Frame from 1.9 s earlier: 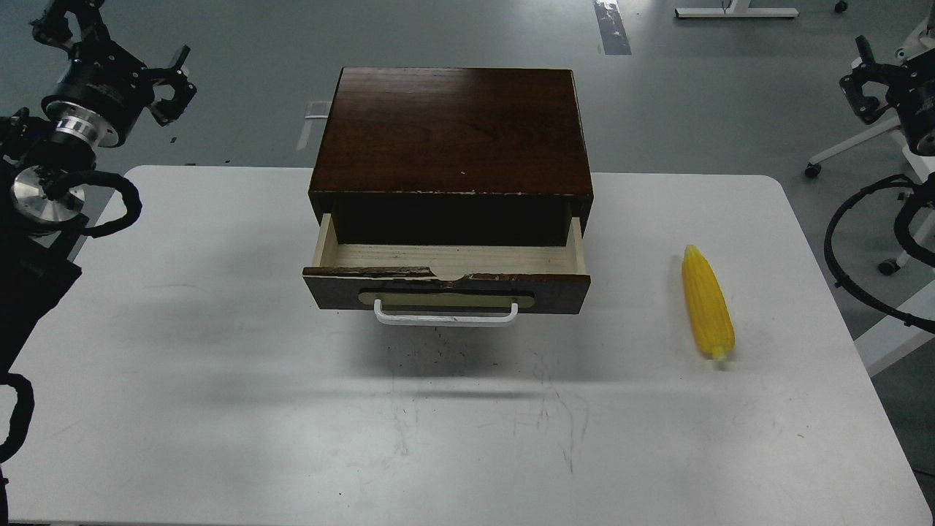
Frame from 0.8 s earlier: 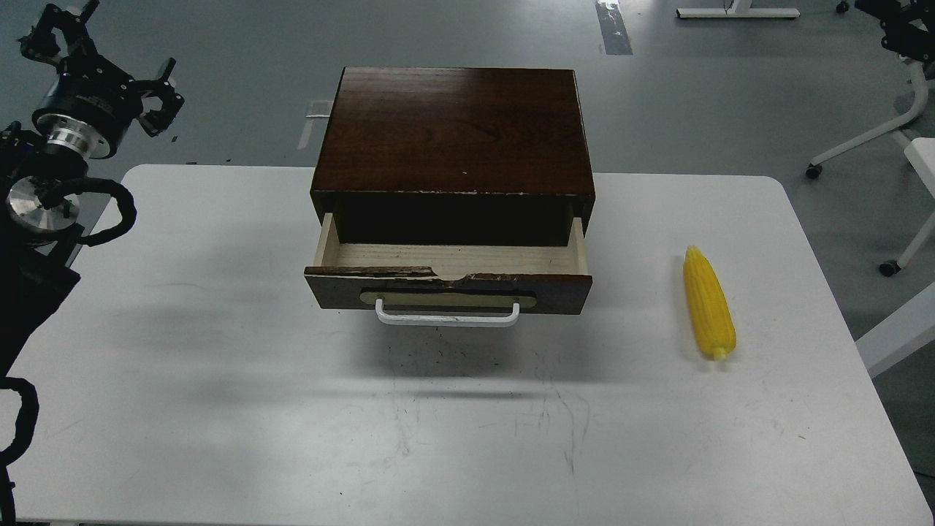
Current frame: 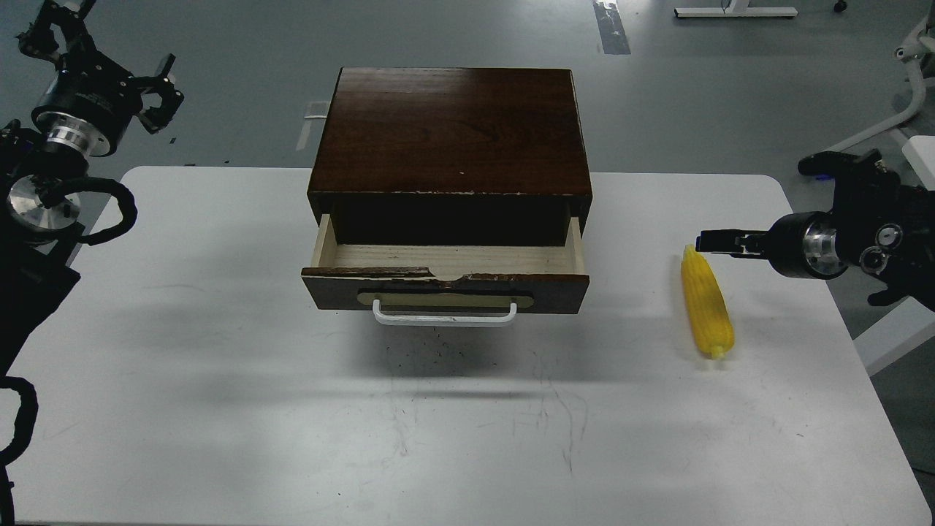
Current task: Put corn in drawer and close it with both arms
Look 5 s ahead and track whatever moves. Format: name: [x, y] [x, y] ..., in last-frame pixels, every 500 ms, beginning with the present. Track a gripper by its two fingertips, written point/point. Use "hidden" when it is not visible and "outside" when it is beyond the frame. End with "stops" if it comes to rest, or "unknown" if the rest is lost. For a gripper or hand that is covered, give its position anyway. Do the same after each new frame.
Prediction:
yellow corn cob: [707, 302] [707, 302] [709, 295] [643, 128] [559, 63] [489, 169] [449, 237] [449, 251] stops
robot's left gripper: outside/[162, 49] [84, 1]/[157, 54] [82, 0]/[155, 53] [102, 5]/[167, 63] [88, 3]/[157, 60] [81, 2]/[152, 58] outside/[121, 43] outside outside [452, 77]/[452, 77] [481, 258]/[481, 258]
robot's right gripper: [706, 241]/[759, 249] [695, 283]/[729, 289] [704, 276]/[710, 277] [713, 44]/[714, 44] [476, 57]/[476, 57] [454, 214]/[454, 200] [453, 250]/[454, 203] [405, 159]/[426, 85] outside outside [913, 7]/[841, 70]

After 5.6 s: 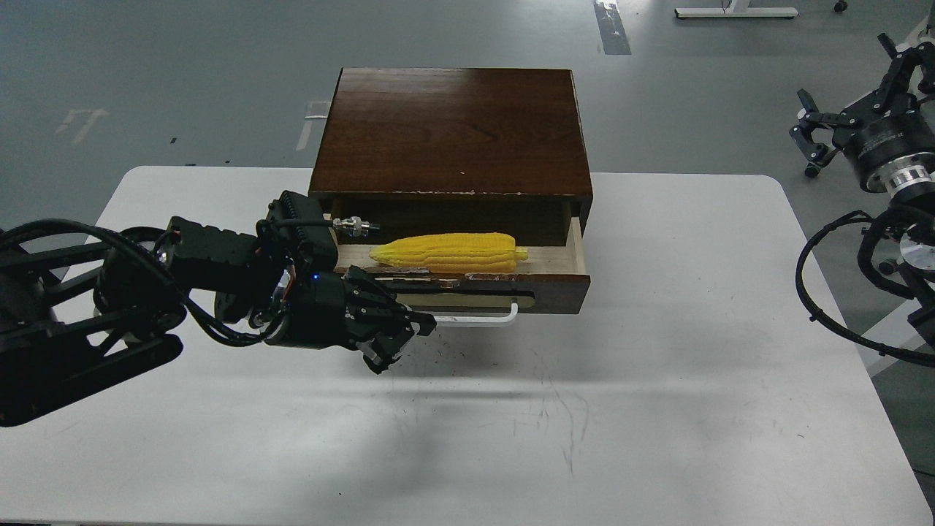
yellow corn cob: [450, 253] [450, 251] [449, 243] [449, 230] [449, 217] [449, 213] [449, 209] [449, 207] hidden hidden hidden
wooden drawer with white handle: [447, 262] [447, 259] [446, 251] [447, 242] [448, 233] [447, 228] [448, 223] [449, 220] [450, 210] [450, 203] [450, 199]
robot's left gripper: [430, 335]/[430, 335] [417, 339]/[417, 339] [403, 321]/[403, 321] [378, 298]/[378, 298] [391, 301]/[391, 301] [404, 310]/[404, 310] [401, 295]/[401, 295] [399, 289]/[399, 289] [402, 275]/[402, 275] [403, 266]/[403, 266] [399, 261]/[399, 261]
robot's right gripper: [889, 43]/[812, 93] [897, 45]/[820, 95] [898, 45]/[821, 95] [896, 48]/[819, 97] [897, 47]/[820, 96] [898, 48]/[821, 97] [902, 48]/[825, 97] [905, 48]/[827, 98] [909, 54]/[831, 103] stops

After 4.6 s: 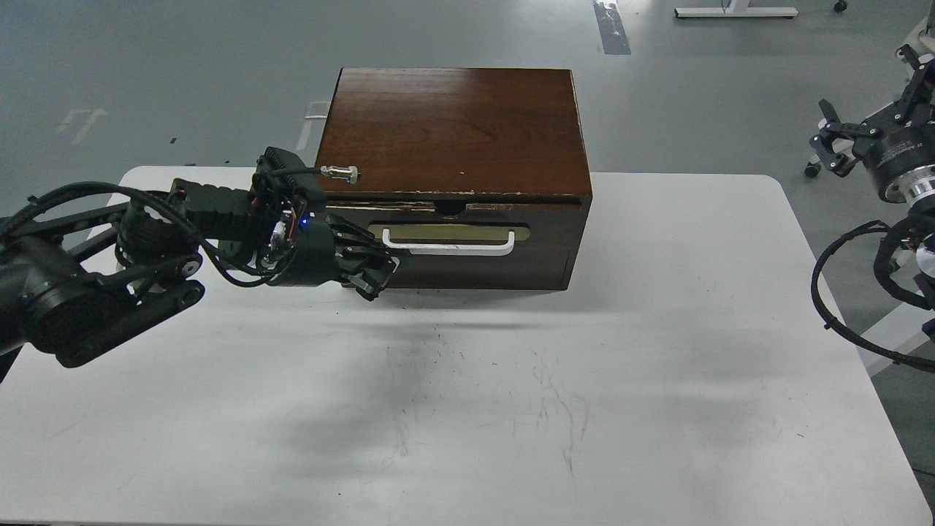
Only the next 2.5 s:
robot's left gripper: [402, 264]/[402, 264] [402, 263]/[402, 263] [399, 257]/[399, 257] [420, 285]/[420, 285] [353, 43]/[348, 78] outside
robot's right gripper: [913, 54]/[834, 103] [915, 58]/[837, 106] [919, 60]/[841, 109] [920, 60]/[841, 109] [933, 55]/[853, 104] [933, 20]/[846, 68]

